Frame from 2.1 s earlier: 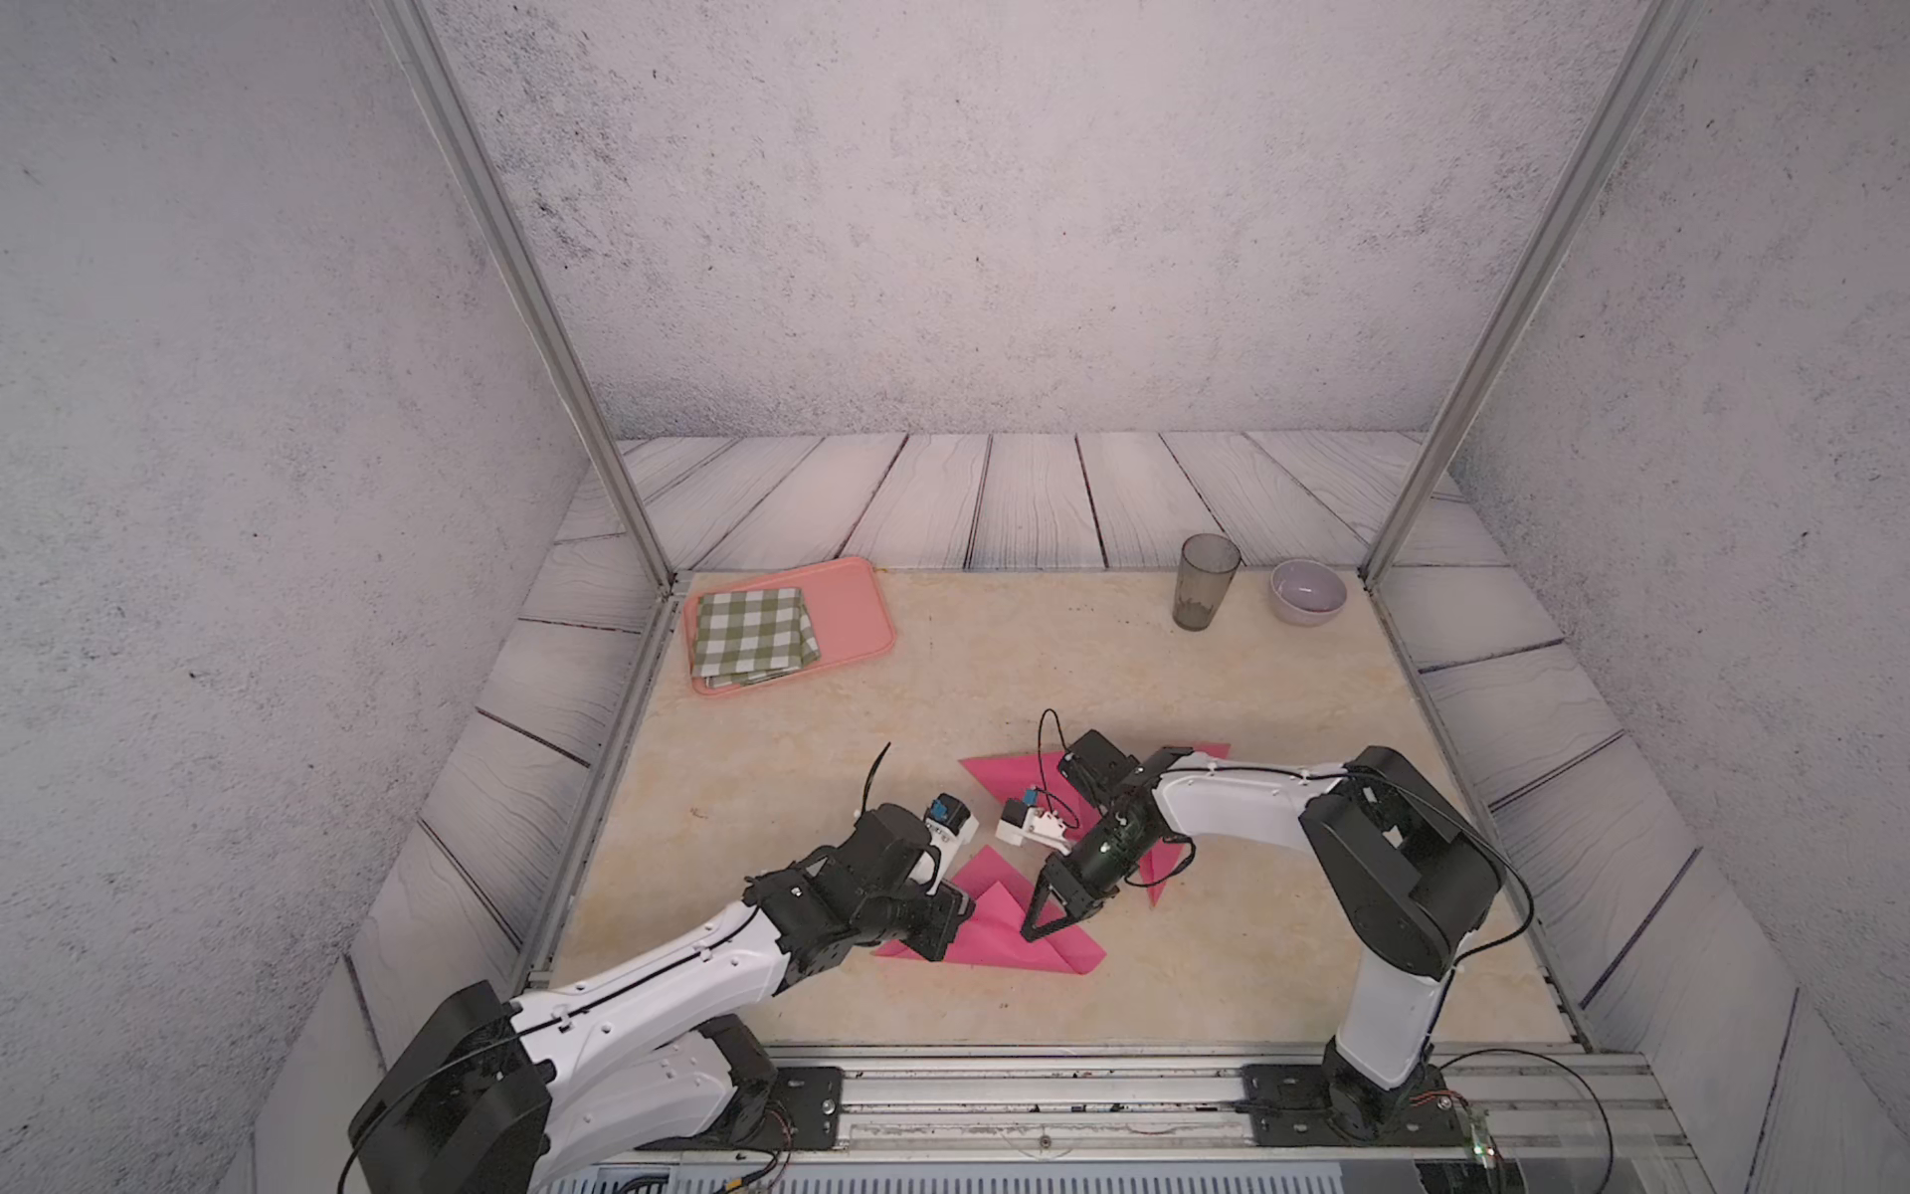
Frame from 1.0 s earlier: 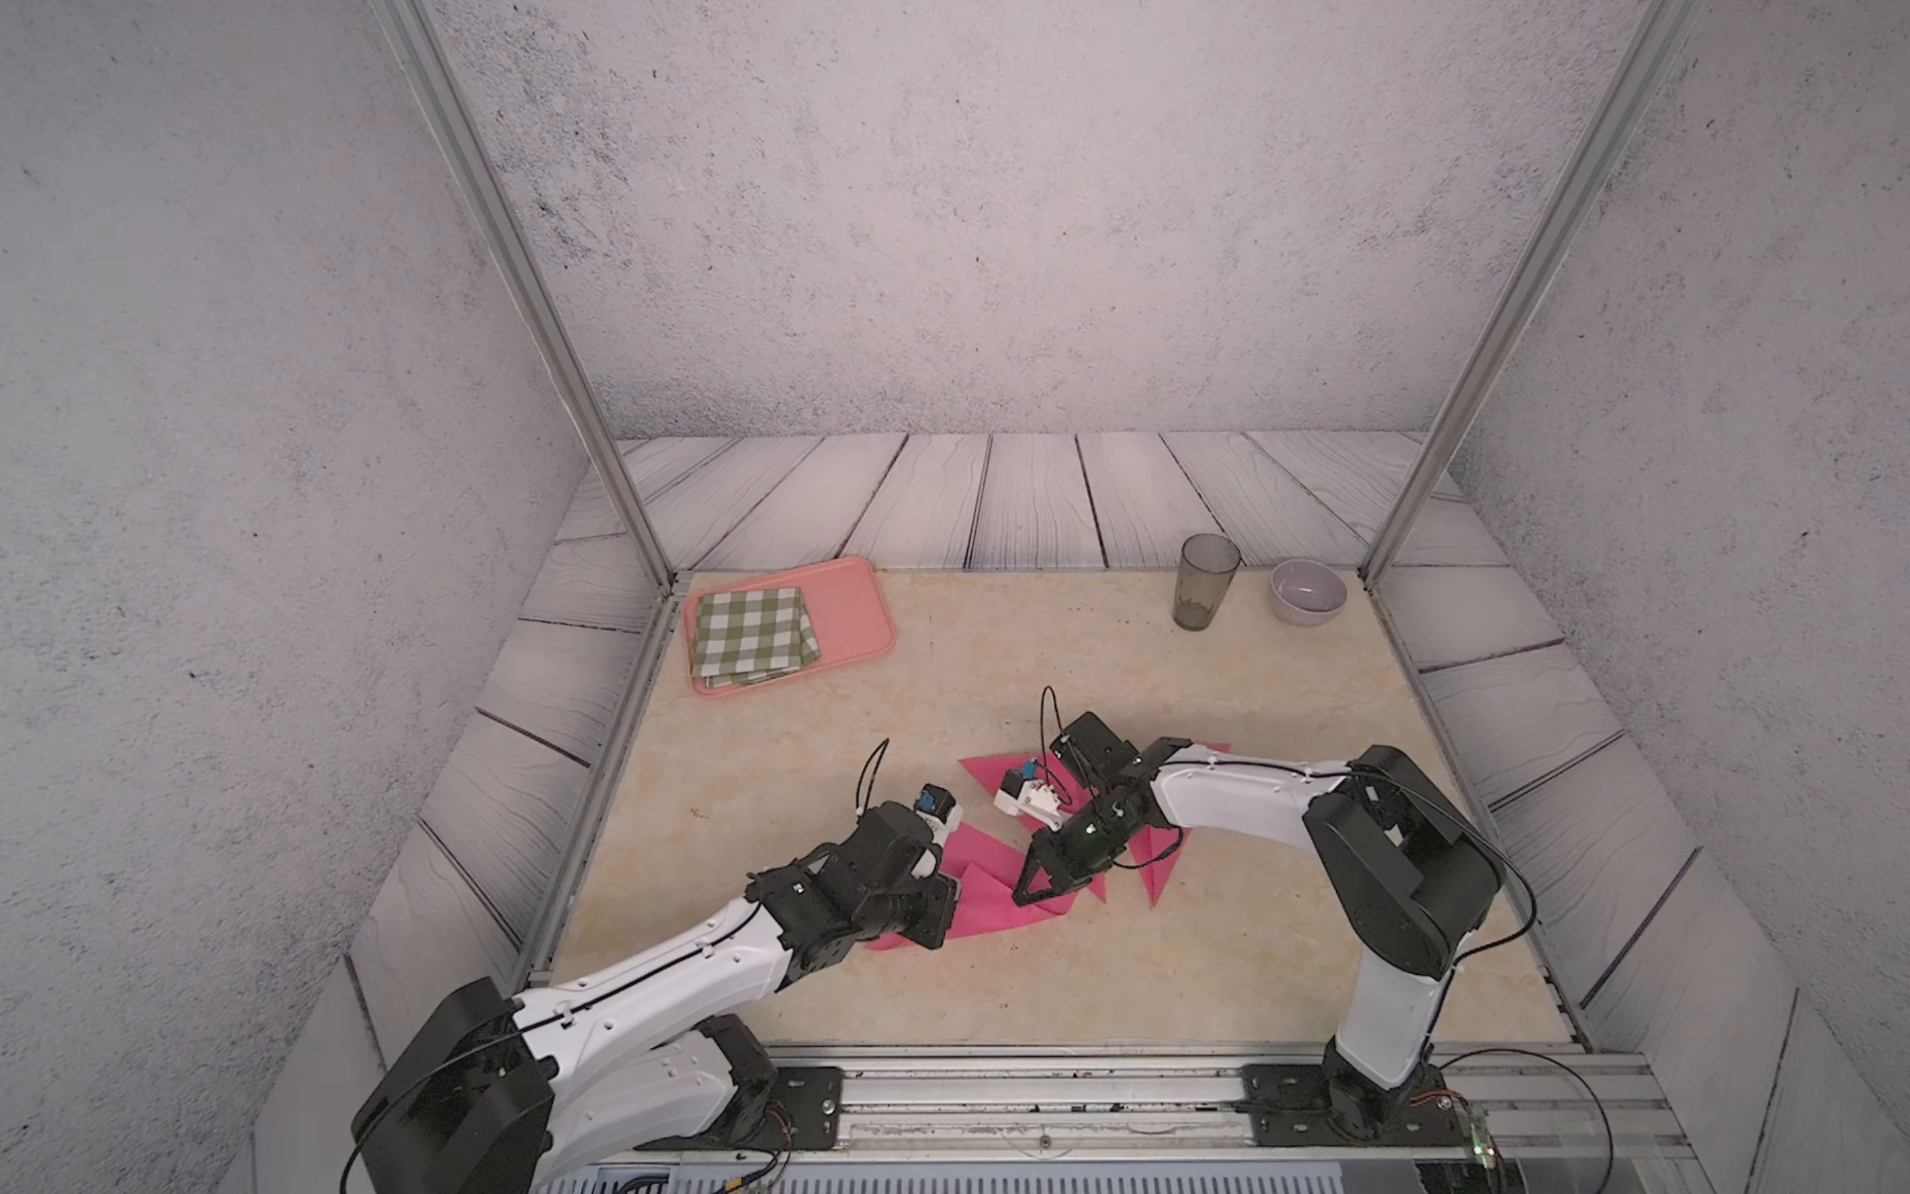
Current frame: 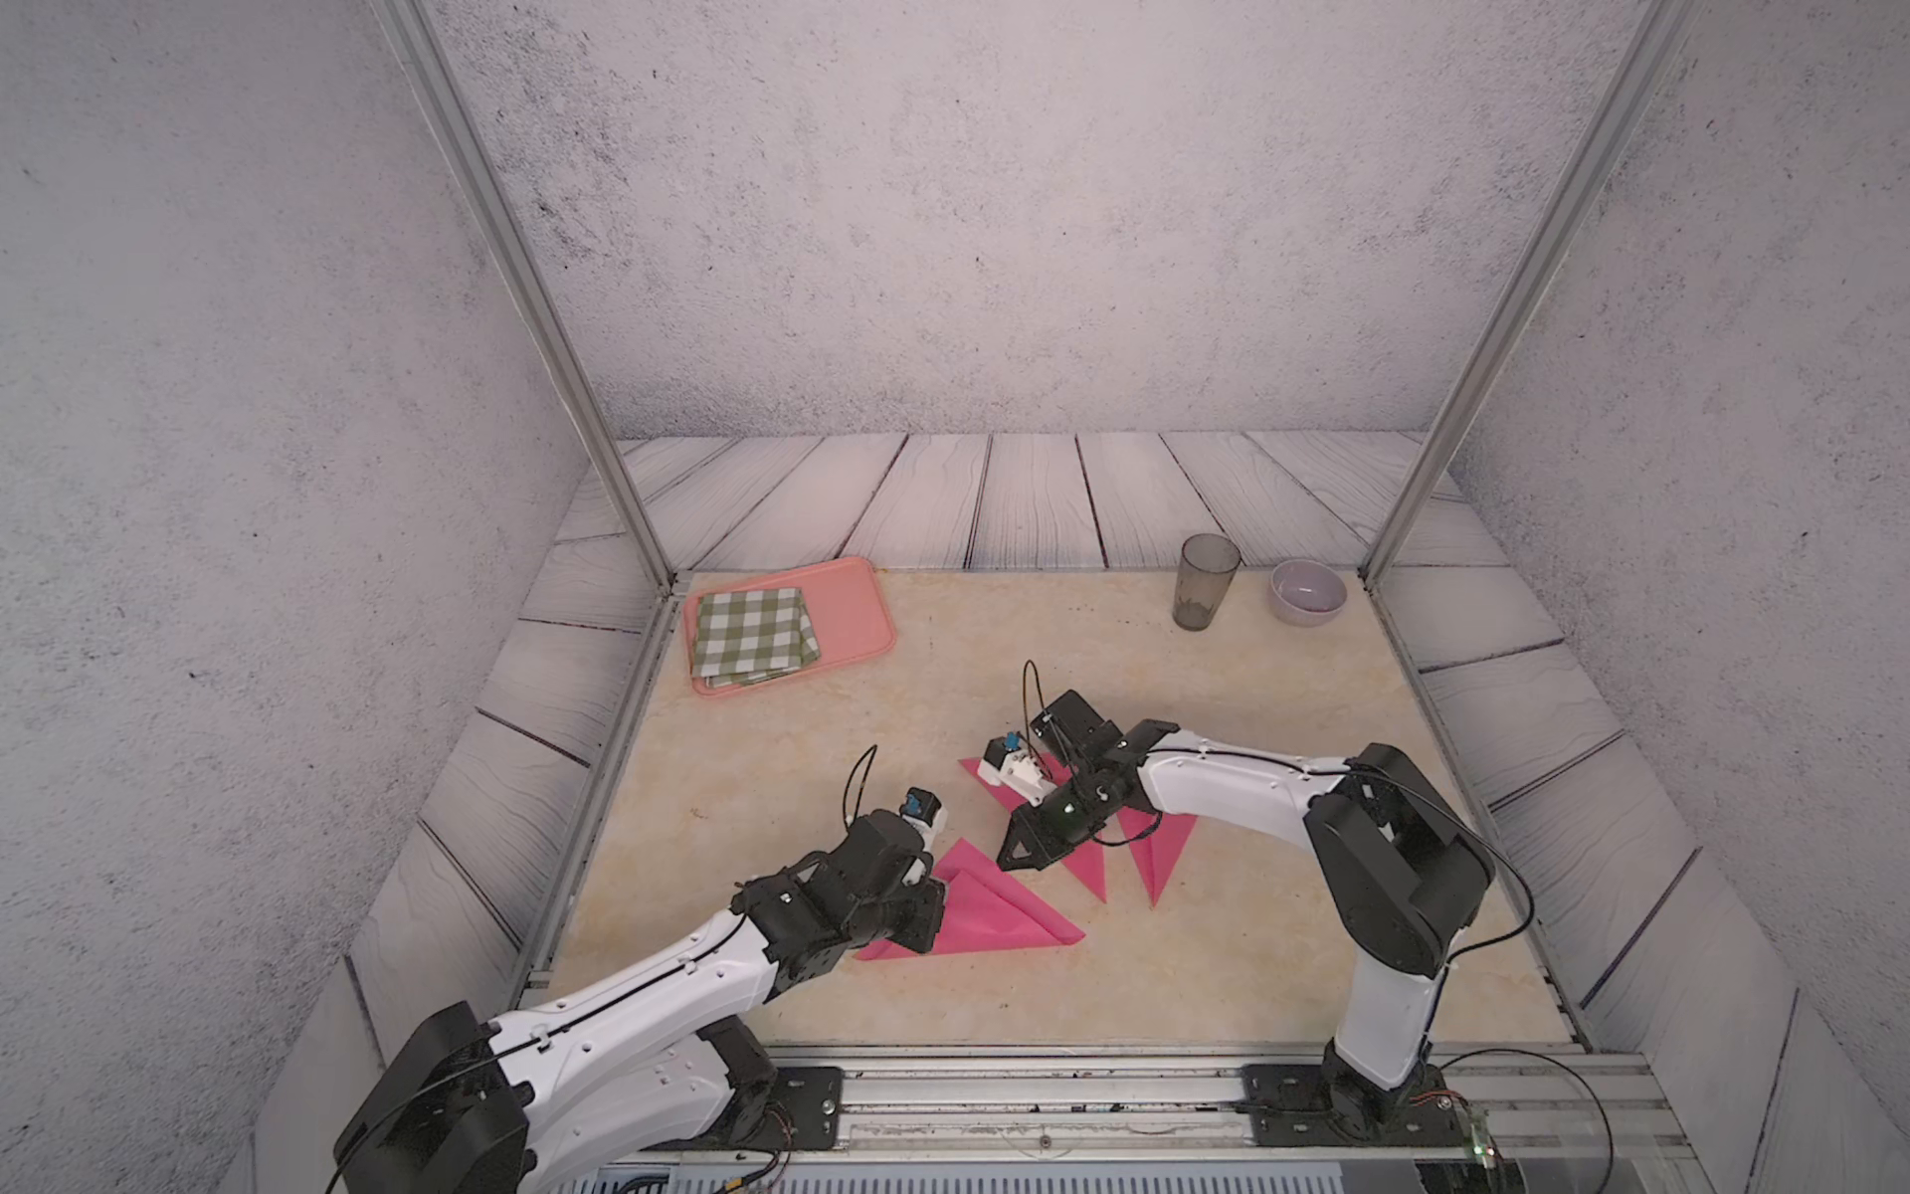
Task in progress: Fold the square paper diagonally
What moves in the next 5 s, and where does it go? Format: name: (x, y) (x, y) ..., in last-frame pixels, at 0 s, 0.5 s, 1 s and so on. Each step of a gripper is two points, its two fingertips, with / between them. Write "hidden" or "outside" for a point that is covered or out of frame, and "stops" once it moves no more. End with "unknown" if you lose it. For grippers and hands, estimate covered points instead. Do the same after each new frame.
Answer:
robot's left gripper: (940, 892)/(942, 893) (932, 879)/(933, 880) (931, 882)/(932, 883) (934, 876)/(935, 876) (933, 884)/(934, 884) (938, 873)/(940, 873) (940, 866)/(941, 866) (944, 855)/(946, 855) stops
robot's right gripper: (999, 865)/(1002, 864) (998, 894)/(1001, 893) (996, 897)/(1000, 895) (993, 899)/(1004, 894) (1007, 857)/(1033, 845) (1005, 898)/(1033, 879) (1001, 897)/(1030, 880) (1000, 888)/(1021, 875) (1011, 852)/(1031, 839) (984, 884)/(997, 879) (989, 906)/(1000, 903)

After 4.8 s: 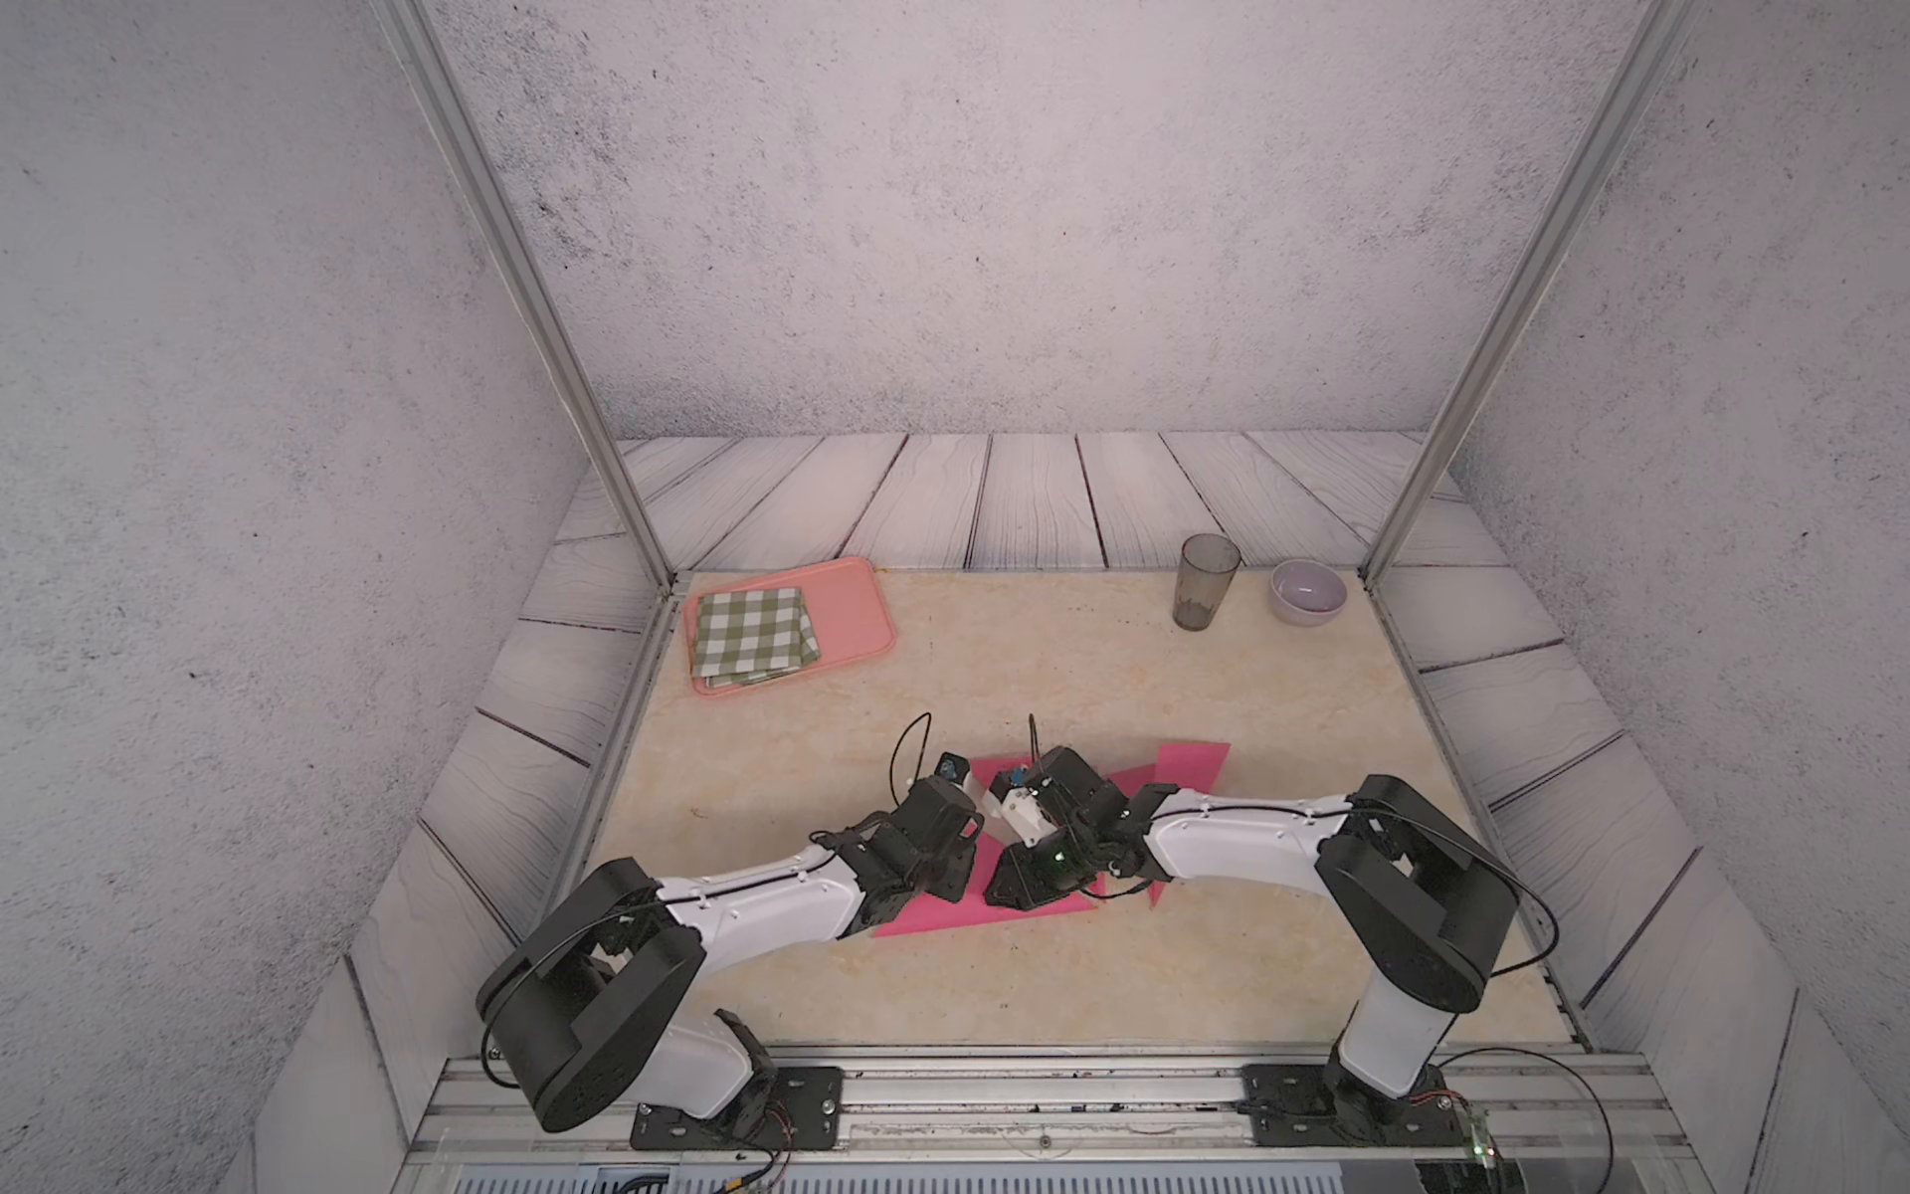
robot's left gripper: (950, 843)/(951, 843) (929, 837)/(958, 847) (923, 808)/(942, 813) (946, 877)/(947, 877) (959, 881)/(960, 881) (938, 887)/(939, 887) (938, 874)/(939, 874) stops
robot's right gripper: (985, 899)/(997, 895) (985, 901)/(993, 899) (984, 897)/(991, 895) (983, 896)/(991, 894) (984, 896)/(991, 894) (989, 894)/(997, 893) (1025, 896)/(1033, 895) (1071, 909)/(1080, 907) (992, 889)/(998, 888) (993, 898)/(996, 898) (1025, 897)/(1028, 897)

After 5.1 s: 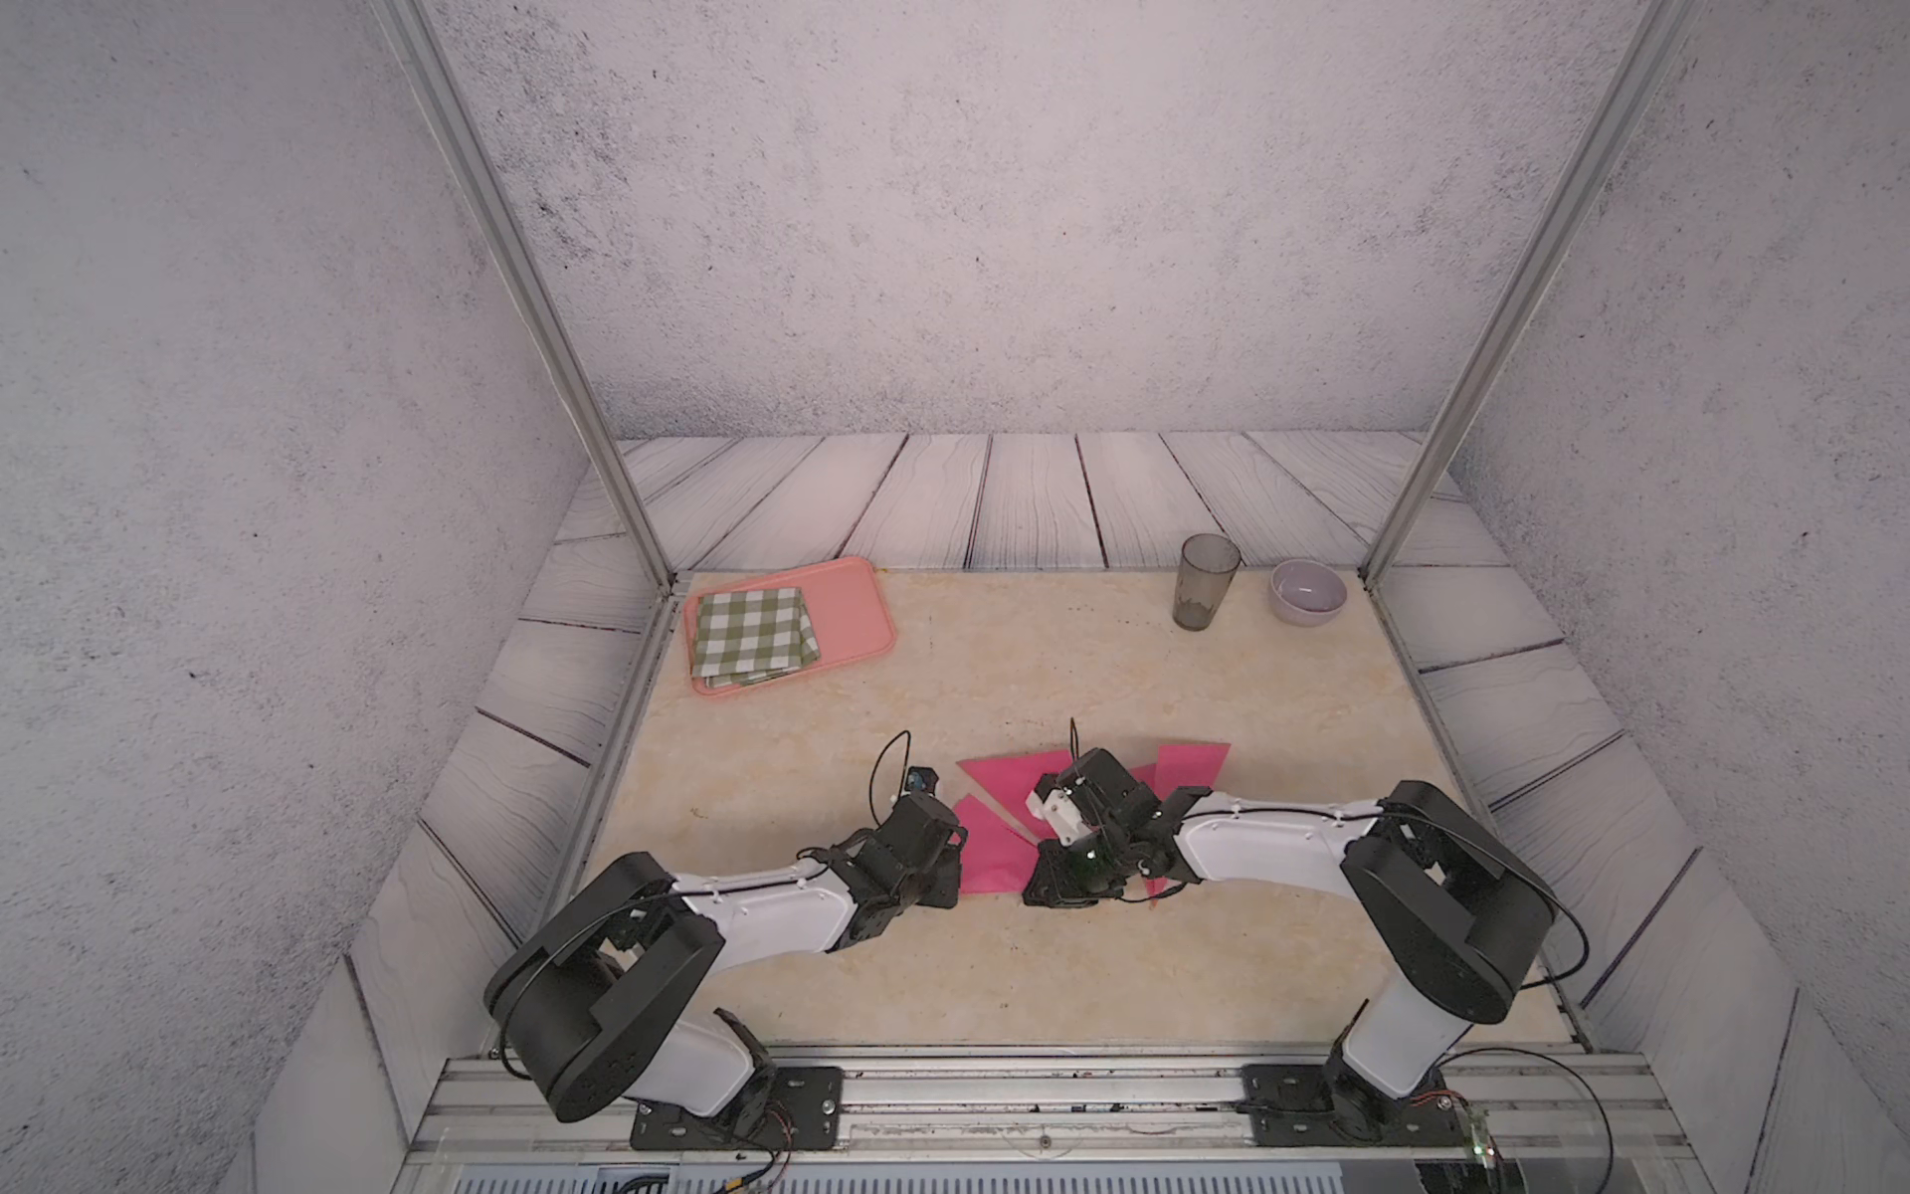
robot's left gripper: (938, 861)/(940, 862) (934, 864)/(935, 864) (930, 873)/(933, 873) (972, 842)/(975, 842) (979, 883)/(980, 883) (970, 887)/(971, 887) (902, 918)/(903, 918) (845, 944)/(846, 944) (952, 870)/(953, 870) (970, 899)/(971, 899) (946, 903)/(947, 903)
robot's right gripper: (1023, 900)/(1028, 900) (996, 871)/(1001, 871) stops

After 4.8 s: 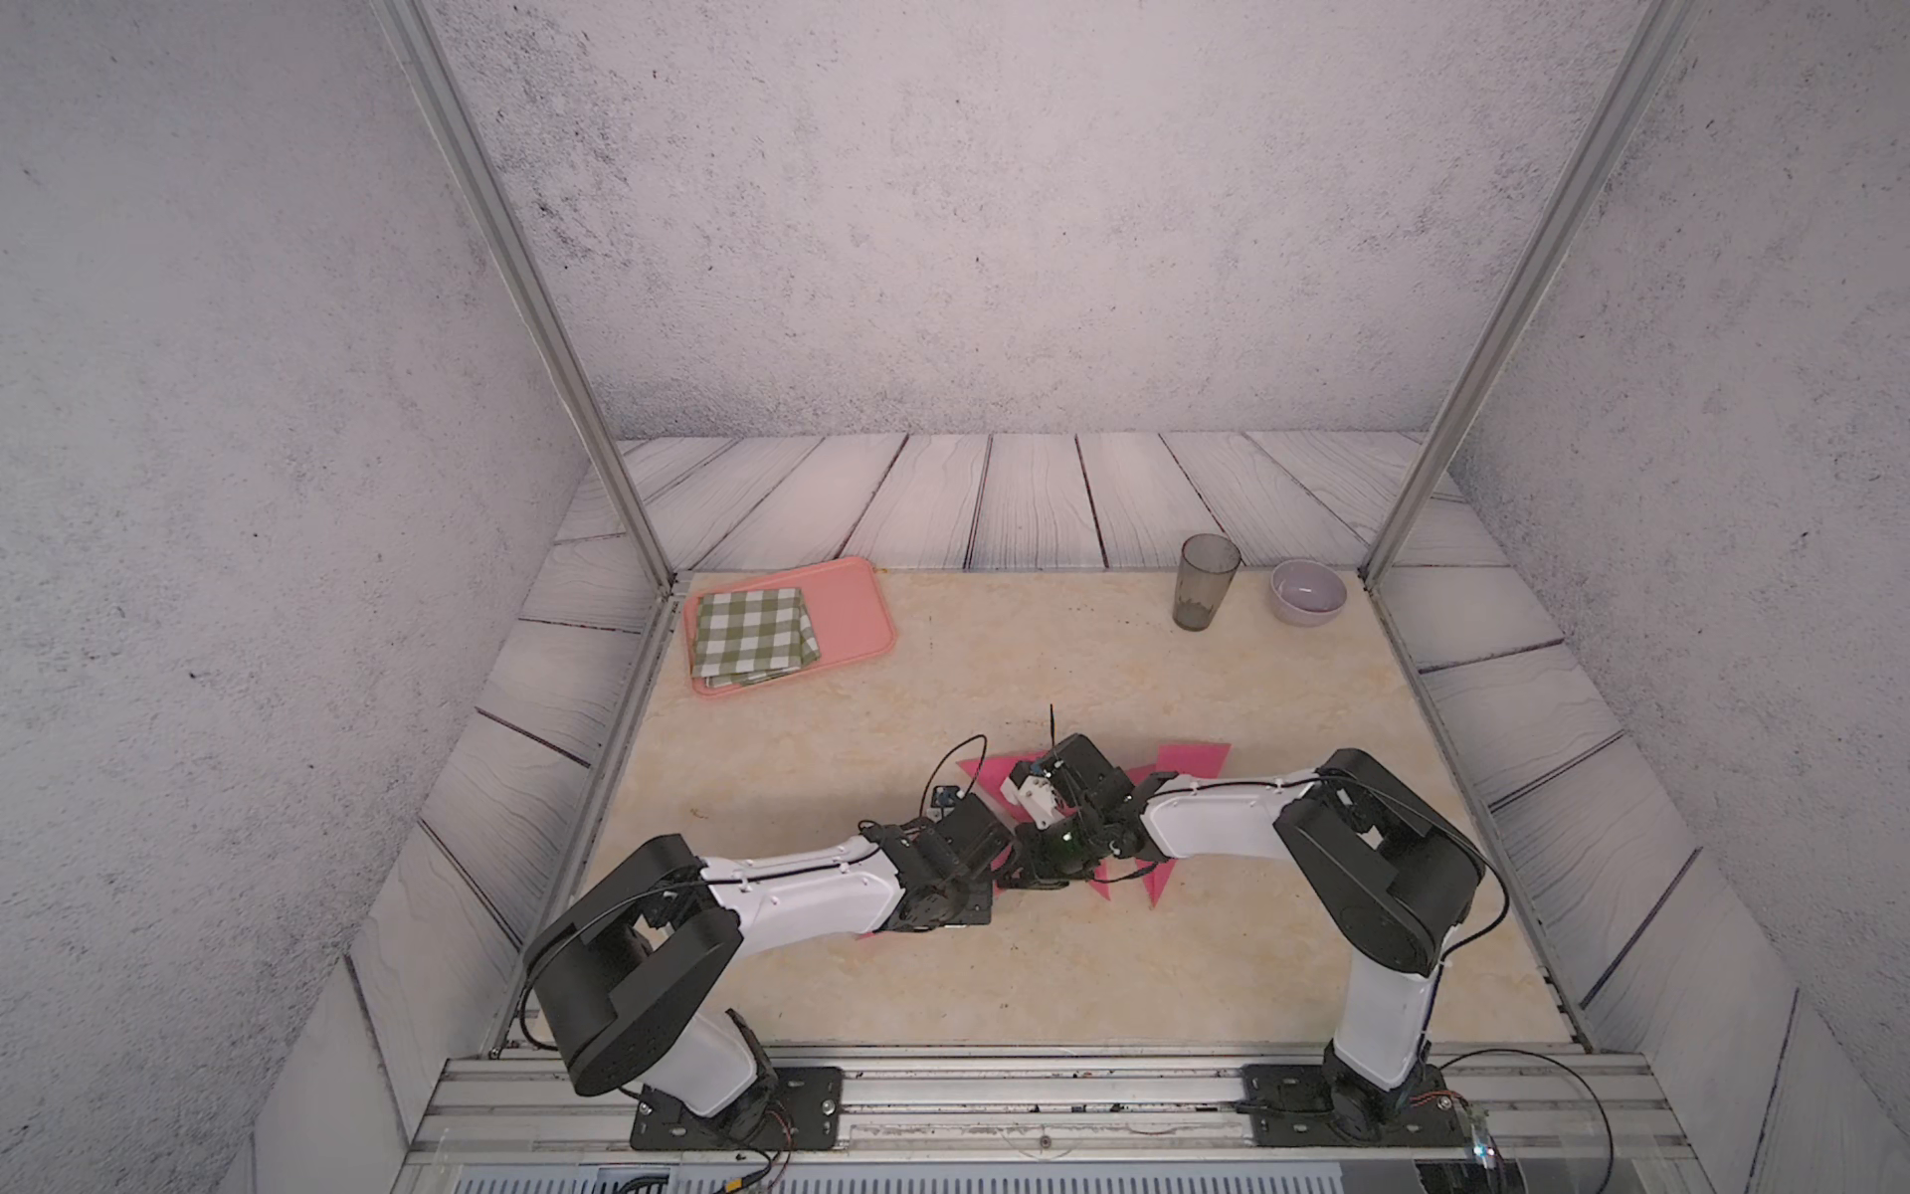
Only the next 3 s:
robot's left gripper: (962, 898)/(962, 898) (905, 926)/(906, 926) (855, 950)/(855, 950) (794, 859)/(879, 846) (746, 788)/(835, 781) (721, 752)/(800, 745) (707, 746)/(781, 734)
robot's right gripper: (1002, 881)/(1004, 881) (1002, 881)/(1004, 881) (1001, 881)/(1004, 881) (1004, 868)/(1030, 865) (1067, 757)/(1139, 741) (1293, 745)/(1384, 764) (1290, 737)/(1371, 756)

